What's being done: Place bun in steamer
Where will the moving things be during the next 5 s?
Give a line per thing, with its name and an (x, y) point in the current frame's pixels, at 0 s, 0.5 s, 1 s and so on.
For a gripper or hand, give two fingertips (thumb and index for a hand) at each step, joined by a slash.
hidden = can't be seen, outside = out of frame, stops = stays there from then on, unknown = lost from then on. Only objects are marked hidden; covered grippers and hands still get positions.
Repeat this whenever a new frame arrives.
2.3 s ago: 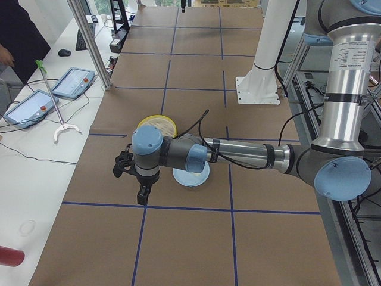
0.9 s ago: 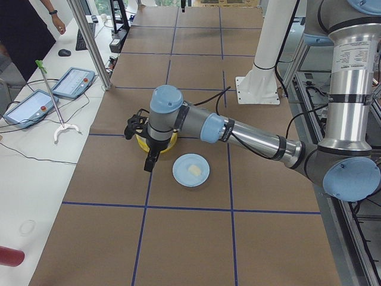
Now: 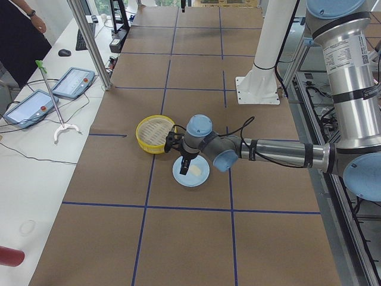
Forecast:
white bun: (195, 170) (195, 170) (195, 170) (195, 170) (195, 170) (195, 170) (195, 170) (195, 170) (195, 170) (195, 170) (192, 163)
hand on the right: (40, 30)/(43, 33) (37, 39)/(40, 41) (33, 47)/(36, 50) (32, 54)/(35, 56) (37, 58)/(40, 60) (39, 58)/(41, 61) outside outside outside outside outside
robot's left gripper: (183, 173)/(187, 156) (189, 176)/(192, 159) (186, 175)/(190, 160) (189, 176)/(193, 161) (192, 178)/(196, 163) (193, 178)/(196, 164) (193, 177)/(196, 165) (193, 176)/(196, 166) (194, 175)/(195, 168) stops

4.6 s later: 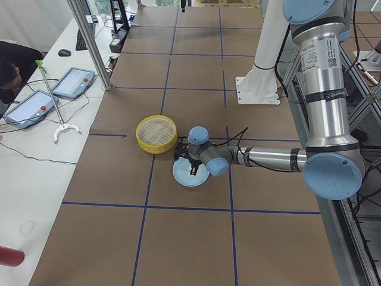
white bun: (195, 170) (191, 161) (187, 153) (179, 140) (162, 117) (161, 119) (160, 122) (160, 126) (160, 127) stops
hand on the left: outside outside outside (25, 75)/(25, 79) (40, 65)/(45, 72) (33, 71)/(37, 78) (26, 78)/(27, 84) (18, 85)/(17, 90) (42, 67)/(45, 70) (64, 50)/(70, 52) (64, 54)/(70, 56)
hand on the right: outside outside outside (37, 60)/(40, 63) outside outside outside (45, 52)/(49, 53) outside outside outside
robot's left gripper: (194, 173)/(195, 168) (195, 171)/(196, 166) (197, 159)/(198, 154) (175, 143)/(176, 138) (162, 121)/(163, 118) (159, 117)/(160, 114) (157, 125)/(159, 121) (160, 131)/(161, 128) (161, 133)/(162, 129) (161, 134)/(163, 126) (160, 133)/(162, 121)

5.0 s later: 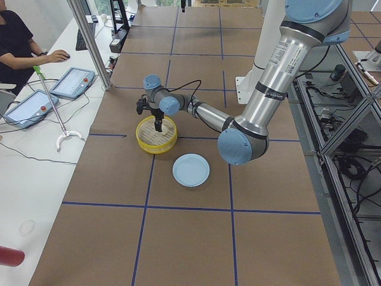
robot's left gripper: (160, 133)/(162, 121) (151, 118)/(154, 105) (135, 125)/(143, 112) (133, 164)/(143, 148) (158, 211)/(165, 190) (169, 222)/(173, 200) (172, 220)/(175, 198) (170, 217)/(173, 195) (169, 213)/(173, 191) stops

